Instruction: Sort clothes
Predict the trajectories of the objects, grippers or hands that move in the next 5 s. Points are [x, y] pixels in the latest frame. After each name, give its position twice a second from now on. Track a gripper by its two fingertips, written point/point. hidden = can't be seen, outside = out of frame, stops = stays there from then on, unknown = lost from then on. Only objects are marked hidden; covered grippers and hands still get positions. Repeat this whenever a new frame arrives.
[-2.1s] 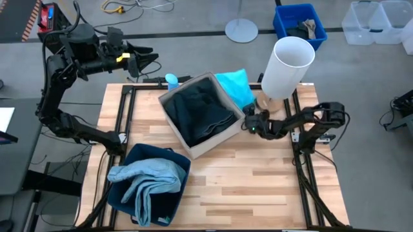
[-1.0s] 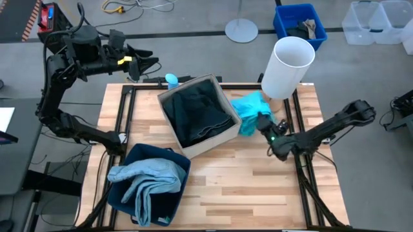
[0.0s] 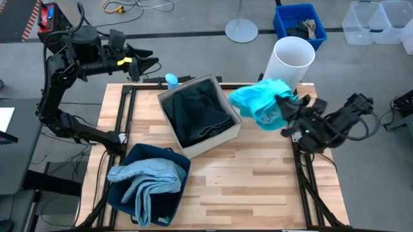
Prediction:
turquoise shorts: [263, 104] [248, 112] [205, 142] [172, 143] [172, 142] [156, 152] [145, 161] [155, 172] [162, 178] stops
light blue denim garment: [148, 183] [148, 183] [148, 183] [148, 183] [148, 183] [148, 183] [148, 183] [149, 186] [153, 195] stops
robot's left gripper: [153, 54]/[159, 60] [158, 61]/[161, 67] [159, 91]/[152, 102] [158, 134]/[145, 148] [162, 146]/[160, 150] [128, 163]/[128, 163] [116, 169]/[116, 169] [137, 176]/[137, 176] [153, 190]/[153, 191] [151, 188]/[151, 188] [144, 190]/[144, 190]
robot's right gripper: [275, 97]/[275, 97] [272, 110]/[272, 110] [221, 138]/[221, 138] [181, 134]/[181, 134] [176, 133]/[176, 133] [202, 151]/[201, 140] [218, 145]/[217, 132] [218, 144]/[217, 131] [218, 144]/[217, 131] [218, 142]/[217, 129] [217, 136]/[217, 124]

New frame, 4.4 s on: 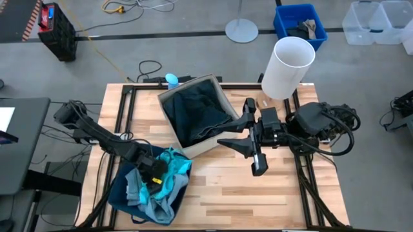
turquoise shorts: [163, 176] [160, 176] [158, 176] [156, 175] [154, 175] [152, 175] [152, 175] [152, 175] [149, 175] [142, 181] [136, 189]
navy fabric basket: [150, 184] [149, 185] [147, 185] [148, 184] [148, 184] [148, 184] [148, 184] [148, 184] [148, 184] [145, 188] [142, 195]
light blue denim garment: [155, 195] [154, 195] [154, 196] [154, 195] [155, 195] [155, 195] [155, 195] [155, 195] [155, 196] [154, 200] [152, 206]
robot's left gripper: [154, 188]/[154, 188] [147, 189]/[147, 189] [140, 191]/[141, 191] [144, 184]/[147, 190] [139, 183]/[139, 189] [130, 170]/[134, 176] [146, 162]/[148, 168] [163, 172]/[160, 183] [169, 182]/[168, 182] [159, 187]/[159, 187] [148, 198]/[148, 198]

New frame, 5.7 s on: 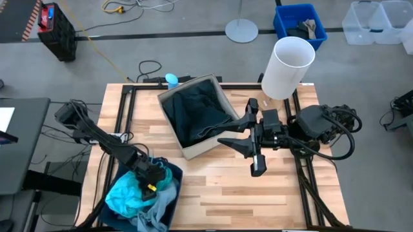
robot's left gripper: [152, 196]/[152, 197] [159, 177]/[160, 181] [163, 156]/[162, 160] [155, 139]/[155, 139] [162, 144]/[162, 144] [161, 139]/[161, 139] [159, 135]/[159, 135] [159, 138]/[159, 138] [159, 138]/[159, 138] [159, 138]/[159, 138] [162, 141]/[162, 141]
robot's right gripper: [218, 140]/[218, 127] [218, 140]/[218, 127] [218, 146]/[218, 138] [221, 136]/[220, 135] [234, 138]/[234, 138] [251, 136]/[251, 136] [258, 137]/[258, 137] stops

